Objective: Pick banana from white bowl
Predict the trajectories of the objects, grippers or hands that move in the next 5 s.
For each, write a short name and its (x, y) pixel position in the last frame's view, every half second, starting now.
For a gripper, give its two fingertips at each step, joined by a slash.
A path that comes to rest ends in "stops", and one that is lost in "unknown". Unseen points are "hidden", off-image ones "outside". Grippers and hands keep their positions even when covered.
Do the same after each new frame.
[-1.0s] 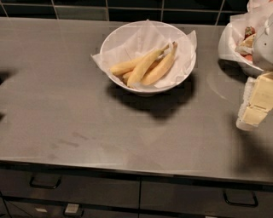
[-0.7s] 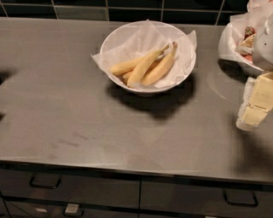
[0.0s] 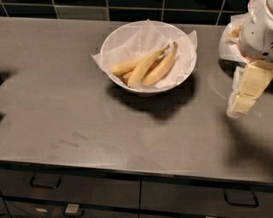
robot gripper with cream fingers: (233, 114)/(227, 40) (218, 103)/(207, 34) (203, 91)/(187, 28) (189, 81)/(168, 24) (177, 73)/(153, 23) (172, 73)/(149, 23) (167, 72)/(146, 24) (159, 71)/(140, 24) (156, 74)/(139, 29) (156, 79)/(139, 35) (155, 81)/(139, 37)

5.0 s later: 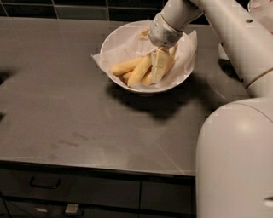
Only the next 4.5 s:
yellow banana: (144, 66) (144, 66) (144, 66) (144, 66) (143, 66) (142, 65) (139, 63) (143, 60) (146, 58) (148, 63)
robot gripper with cream fingers: (155, 81)/(139, 37) (155, 83)/(138, 40) (152, 84)/(138, 46) (147, 83)/(137, 54) (145, 81)/(137, 57) (144, 77)/(137, 57) (142, 69)/(139, 56) (146, 68)/(142, 52) (148, 67)/(145, 50) (149, 73)/(148, 54)

